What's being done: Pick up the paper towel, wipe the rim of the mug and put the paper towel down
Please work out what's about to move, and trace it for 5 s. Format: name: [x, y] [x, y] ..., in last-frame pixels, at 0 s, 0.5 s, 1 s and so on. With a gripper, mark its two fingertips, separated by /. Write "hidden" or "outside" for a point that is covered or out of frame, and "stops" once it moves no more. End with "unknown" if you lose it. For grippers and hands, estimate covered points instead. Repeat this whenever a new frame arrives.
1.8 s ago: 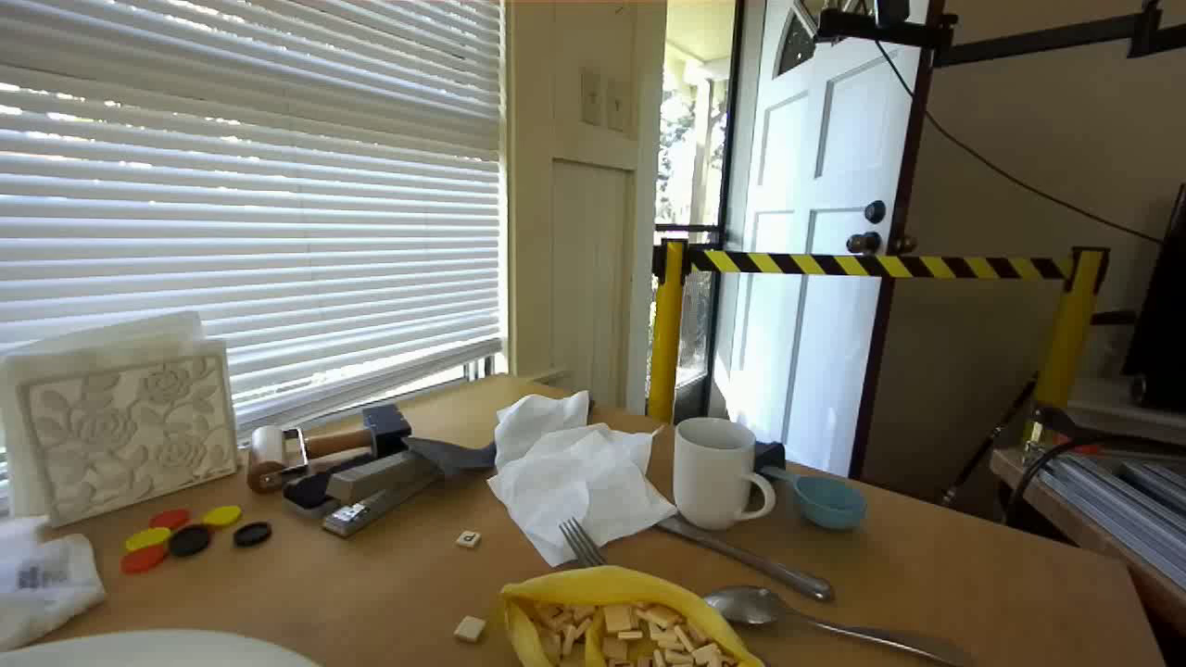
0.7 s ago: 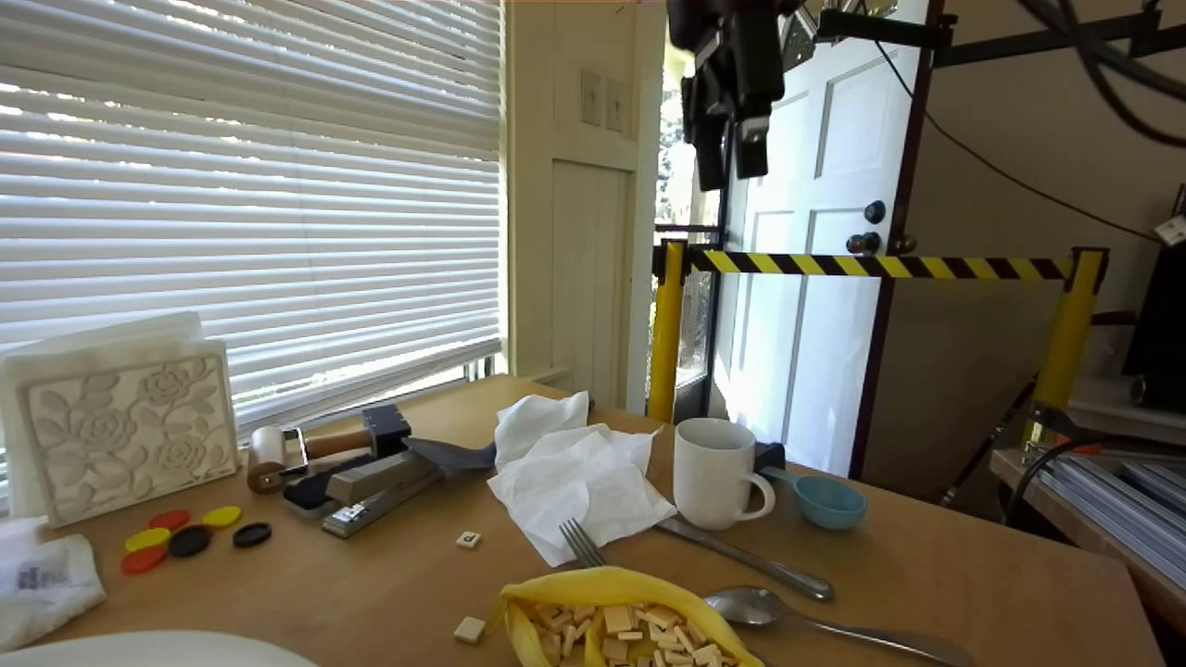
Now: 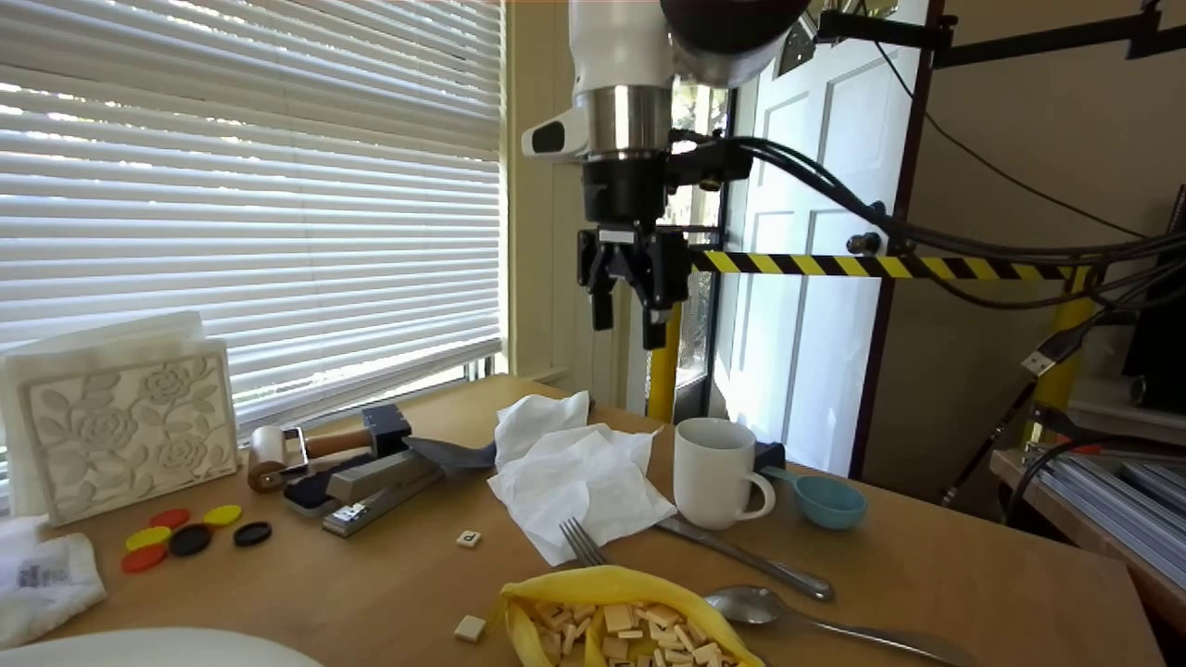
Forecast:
white paper towel: [580, 487] [580, 487] [580, 487] [580, 487] [580, 487] [580, 487] [577, 485] [583, 460] [623, 416] [678, 380] [693, 390]
gripper: [605, 330]/[652, 349] [595, 344]/[639, 364] [570, 400]/[612, 426] [555, 446]/[601, 474] [555, 470]/[596, 496] [564, 485]/[595, 504] [565, 479]/[569, 482] [564, 400]/[565, 401] [627, 340]/[627, 340] [707, 304]/[707, 304] [738, 338]/[739, 338]

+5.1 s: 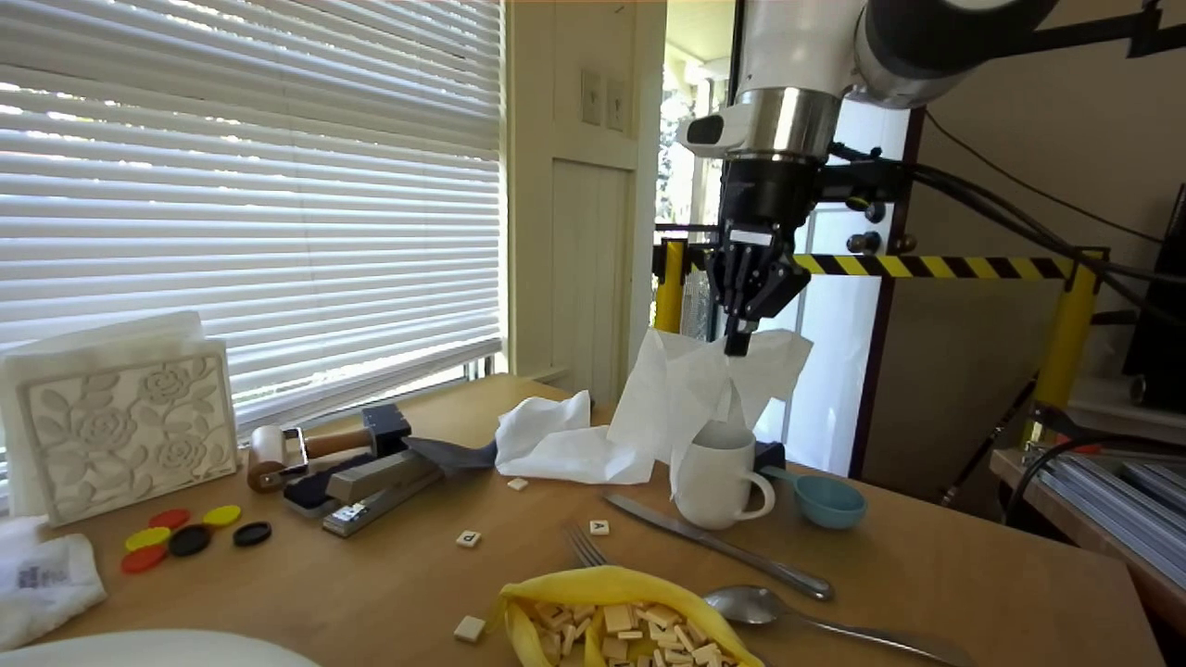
white paper towel: [697, 393] [681, 416] [663, 435] [676, 437] [688, 438] [693, 439] [682, 440] [678, 443] [695, 450] [700, 450] [699, 441]
gripper: [731, 356]/[732, 356] [696, 413]/[696, 414] [677, 433]/[678, 434] [735, 447]/[736, 447] [751, 433]/[751, 433] [721, 421]/[722, 422] [698, 421]/[699, 421] [692, 435]/[693, 436] [716, 445]/[717, 445] [736, 437]/[736, 437] [733, 428]/[734, 428]

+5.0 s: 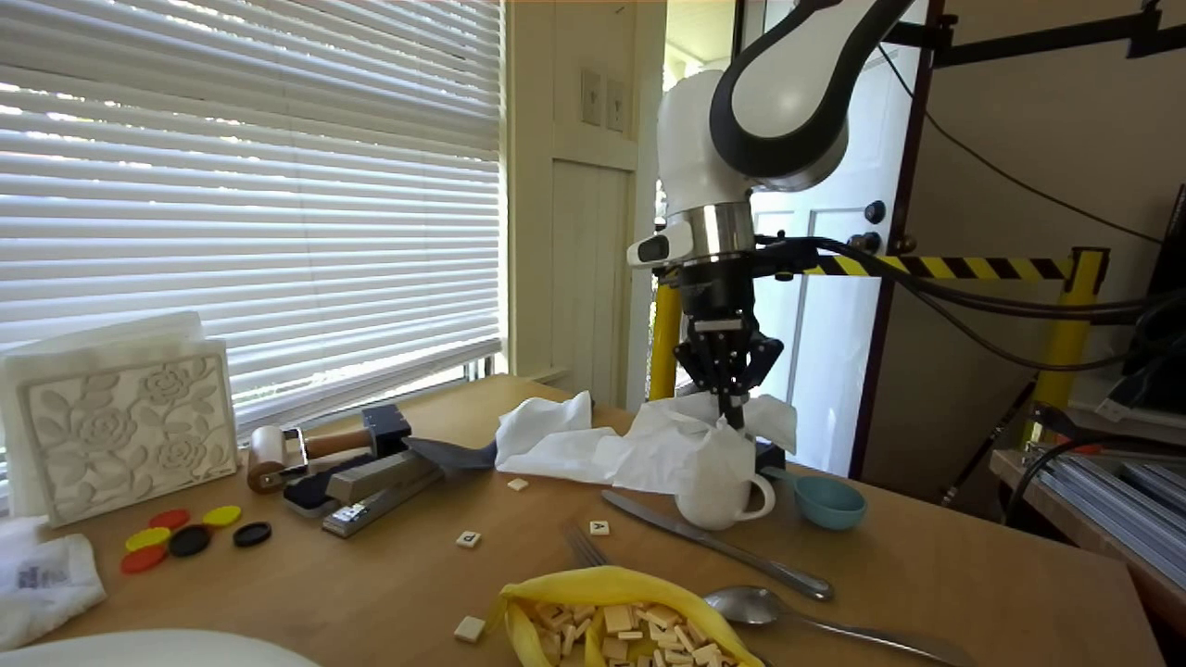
white paper towel: [699, 441] [685, 443] [672, 445] [665, 452] [670, 461] [669, 457] [661, 449] [649, 445] [652, 451] [643, 434] [576, 402]
white mug: [717, 474] [713, 474] [709, 473] [704, 473] [702, 474] [704, 473] [706, 471] [697, 469] [687, 470] stops
gripper: [733, 428]/[734, 428] [730, 434]/[731, 435] [700, 436]/[700, 436] [680, 442]/[680, 442] [693, 455]/[694, 455] [715, 446]/[716, 447] [702, 432]/[703, 432] [674, 430]/[675, 431] [668, 440]/[669, 440] [663, 411]/[664, 411] [569, 316]/[569, 316]

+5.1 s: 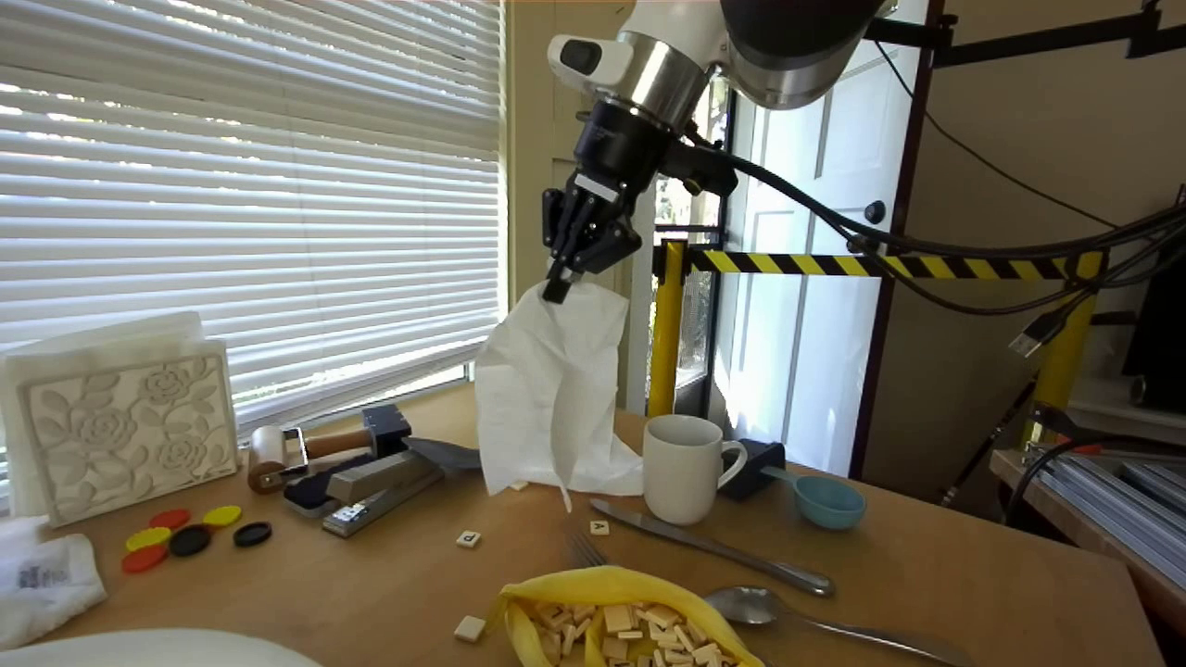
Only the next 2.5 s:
white paper towel: [554, 393] [553, 407] [553, 421] [553, 432] stops
gripper: [551, 301]/[551, 301] [516, 342]/[516, 343] [531, 379]/[531, 379] [577, 399]/[577, 400] [581, 377]/[587, 389] [629, 311]/[628, 324]

